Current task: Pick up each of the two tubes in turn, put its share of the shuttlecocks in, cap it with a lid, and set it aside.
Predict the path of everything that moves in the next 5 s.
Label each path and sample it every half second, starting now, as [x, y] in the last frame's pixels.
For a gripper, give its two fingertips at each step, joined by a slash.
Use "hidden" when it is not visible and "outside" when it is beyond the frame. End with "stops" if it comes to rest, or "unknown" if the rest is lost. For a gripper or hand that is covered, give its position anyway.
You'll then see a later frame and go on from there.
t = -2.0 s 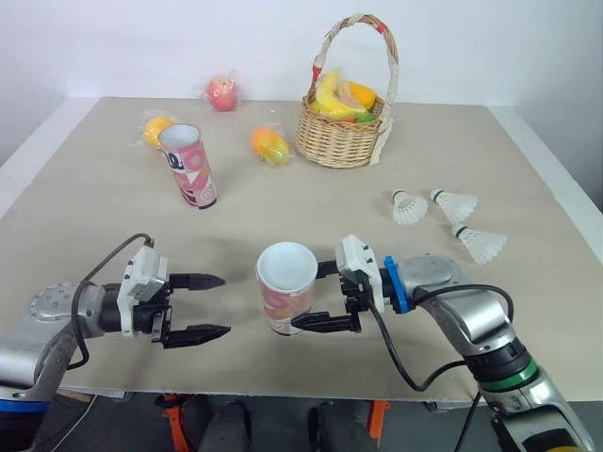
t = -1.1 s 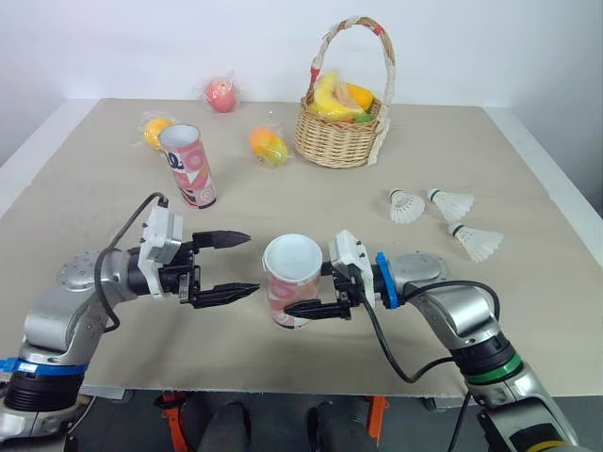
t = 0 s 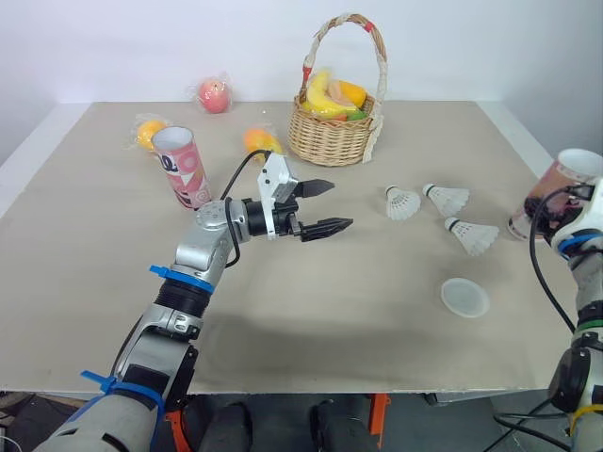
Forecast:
pink patterned tube: [556, 196] [561, 207] [558, 206] [559, 209] [562, 214] [562, 214] [562, 214] [562, 214] [562, 214] [558, 211] [555, 209]
pink patterned tube: [183, 169] [183, 169] [178, 171] [186, 169] [194, 166] [196, 164] [197, 163] [200, 158] [203, 151] [216, 199] [233, 250]
white round lid: [582, 163] [593, 177] [589, 179] [590, 182] [594, 186] [594, 186] [594, 186] [596, 187] [599, 188] [593, 184] [588, 182]
left gripper: [334, 186]/[353, 220] [334, 190]/[354, 225] [304, 192]/[328, 220] [207, 202]/[239, 210] [161, 203]/[198, 202] [169, 193]/[207, 194] [178, 183]/[217, 186] [182, 174]/[221, 178] [185, 167]/[222, 171] [205, 200]/[218, 222] [230, 240]/[225, 276]
right gripper: [541, 189]/[525, 202] [541, 209]/[517, 223] [538, 232]/[506, 240] [424, 219]/[397, 238] [346, 203]/[324, 231] [340, 200]/[316, 228] [334, 197]/[308, 224] [335, 196]/[308, 223] [340, 197]/[314, 224] [369, 204]/[339, 228] [393, 221]/[360, 235]

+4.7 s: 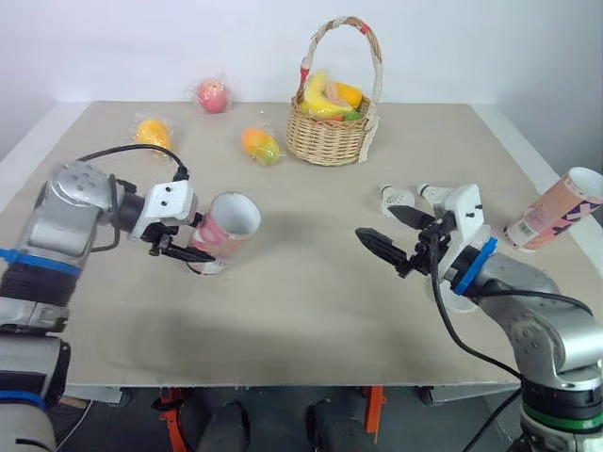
pink patterned tube: [555, 209] [555, 209] [562, 214] [561, 213] [561, 212] [560, 211] [560, 211] [560, 211] [566, 215] [556, 207] [552, 203]
pink patterned tube: [223, 234] [240, 261] [250, 260] [252, 260] [253, 261] [253, 263] [258, 264] [262, 264] stops
white round lid: [588, 182] [588, 182] [596, 187] [597, 187] [595, 186] [594, 184] [594, 184] [594, 184] [600, 187] [588, 180] [585, 176]
white shuttlecock: [396, 201] [396, 201] [404, 203] [400, 203] [383, 202] [367, 202] [321, 220] [281, 246] hidden hidden hidden
white shuttlecock: [465, 234] [464, 234] [474, 238] [476, 238] hidden hidden hidden hidden [477, 239] [466, 232] [464, 231]
white shuttlecock: [439, 196] [439, 196] [450, 201] [452, 202] hidden hidden [448, 200] hidden [453, 202] [442, 198] [440, 196]
left gripper: [219, 224]/[216, 259] [237, 250]/[232, 287] [246, 251]/[242, 286] [248, 252]/[244, 286] [248, 253]/[244, 287] [249, 254]/[244, 289] [253, 255]/[248, 291] [257, 254]/[252, 290] [259, 255]/[254, 291] stops
right gripper: [387, 208]/[355, 231] [398, 229]/[364, 237] [396, 211]/[362, 220] [396, 202]/[369, 211] [377, 207]/[359, 215] [358, 212]/[349, 220] [315, 228]/[310, 240] [286, 236]/[297, 278] [433, 204]/[412, 228] [487, 236]/[458, 249] [478, 234]/[449, 242]

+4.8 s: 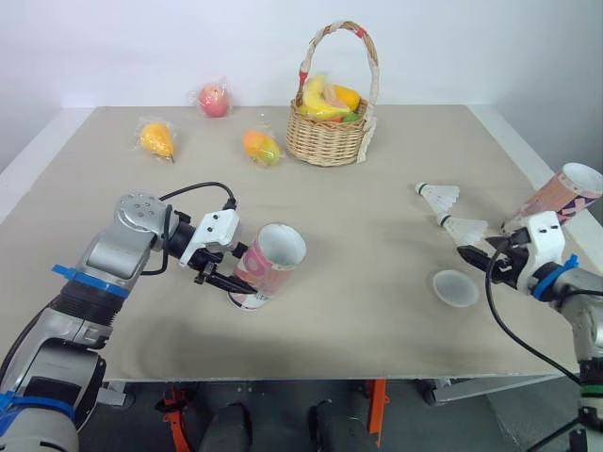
white shuttlecock: [464, 231] [465, 232] [383, 218] [313, 210] [293, 230] [273, 250] stops
white shuttlecock: [439, 196] [441, 197] hidden hidden hidden hidden [439, 195] [439, 195] [386, 201] [334, 210] [295, 226]
right gripper: [486, 239]/[457, 248] [465, 226]/[438, 234] [384, 220]/[369, 229] [325, 211]/[319, 224] [360, 191]/[345, 211] [394, 171]/[371, 199] [452, 214]/[421, 224] [435, 199]/[406, 209] [394, 207]/[377, 216] [353, 217]/[347, 225] [316, 228]/[315, 237]

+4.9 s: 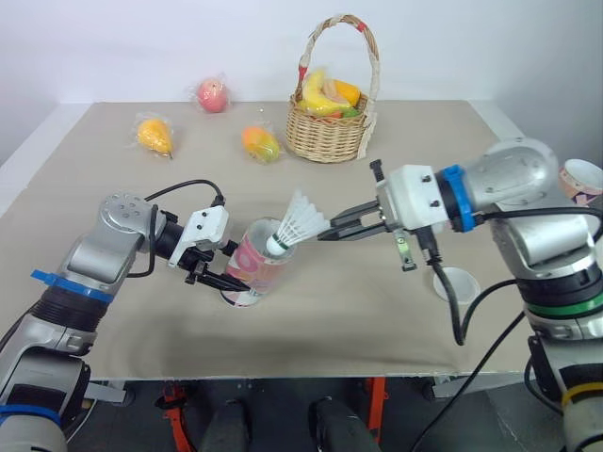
pink patterned tube: [259, 263] [260, 262] [260, 262] [262, 261] [263, 259] [263, 258] [278, 244] [305, 243] [314, 267] stops
white round lid: [456, 286] [456, 286] [456, 286] hidden hidden [456, 286] [459, 288] [460, 288] [456, 285] [447, 281] [404, 258]
white shuttlecock: [298, 224] [284, 234] [270, 245] hidden hidden [274, 242] [286, 223] [307, 219] [316, 248] stops
left gripper: [255, 253]/[251, 289] [256, 253]/[251, 289] [256, 253]/[252, 288] [257, 252]/[253, 288] [258, 251]/[254, 287] [258, 250]/[253, 285] [273, 239]/[273, 273] [303, 241]/[306, 274] [314, 265]/[316, 295] stops
right gripper: [318, 229]/[317, 238] [307, 223]/[307, 231] [296, 218]/[298, 224] [273, 239]/[276, 245] [261, 249]/[265, 254] [267, 241]/[269, 247] [334, 224]/[337, 234] [412, 241]/[413, 260] [449, 259]/[448, 279] [447, 268]/[445, 279] [399, 236]/[397, 244]

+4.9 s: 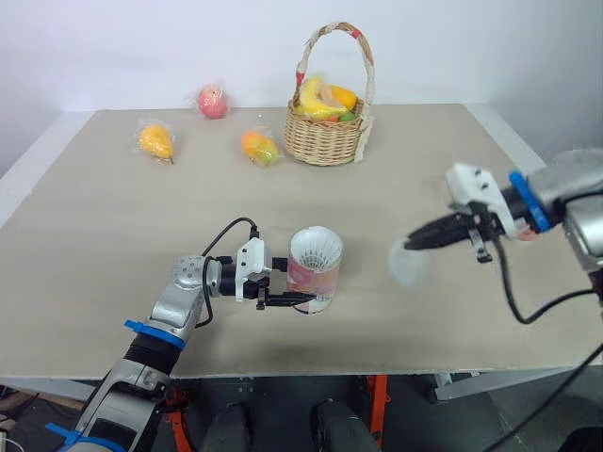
white round lid: [410, 261] [379, 248] [348, 235] [317, 222] [320, 232] [324, 242] [322, 244] [318, 242] [313, 240] stops
right gripper: [406, 239]/[403, 247] [372, 224]/[371, 232] [337, 210]/[338, 217] [302, 195]/[305, 202] [306, 207]/[309, 215] [310, 219]/[312, 227] [310, 221]/[313, 228] [309, 215]/[313, 222] [308, 210]/[312, 217] [293, 234]/[296, 240] [301, 236]/[304, 242]

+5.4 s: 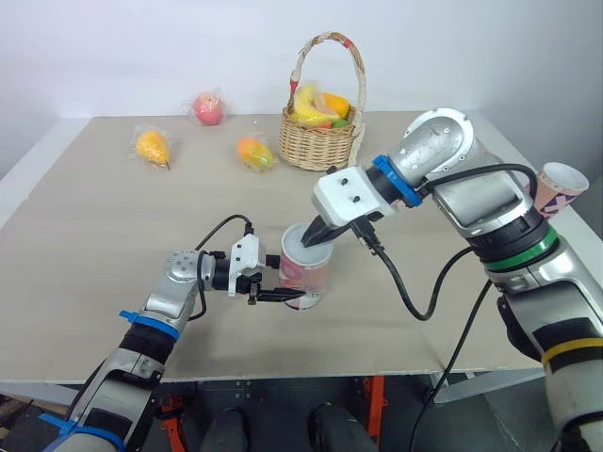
pink patterned tube: [537, 205] [544, 208] [551, 210] [554, 210] [556, 212] [557, 212] [557, 212] [557, 211] [557, 210] [554, 208] [551, 205]
pink patterned tube: [305, 266] [305, 266] [307, 264] [306, 260] [299, 257] [295, 254] [289, 253] [371, 230] [476, 201] [495, 196] [493, 198]
white round lid: [565, 176] [573, 182] [582, 183] [585, 183] [588, 184] [589, 185] [589, 185] [590, 183] [591, 182] [587, 180] [583, 177]
white round lid: [307, 244] [307, 245] [309, 241] [308, 236] [299, 234] [298, 230] [290, 229] [380, 203] [495, 170] [518, 167] [517, 170]
left gripper: [304, 264]/[306, 293] [304, 265]/[306, 295] [307, 258]/[305, 298] [273, 265]/[272, 308] [236, 251]/[239, 299] [229, 243]/[236, 292] [242, 234]/[251, 283] [280, 213]/[292, 257] [324, 190]/[339, 227] [322, 193]/[338, 229] [309, 203]/[324, 239]
right gripper: [301, 240]/[304, 247] [301, 221]/[307, 235] [360, 230]/[362, 266] [353, 258]/[348, 299] [317, 255]/[312, 298] [295, 247]/[288, 284] [288, 247]/[282, 280] [370, 225]/[357, 250] [474, 197]/[450, 213] [483, 216]/[456, 231] [468, 248]/[439, 263]

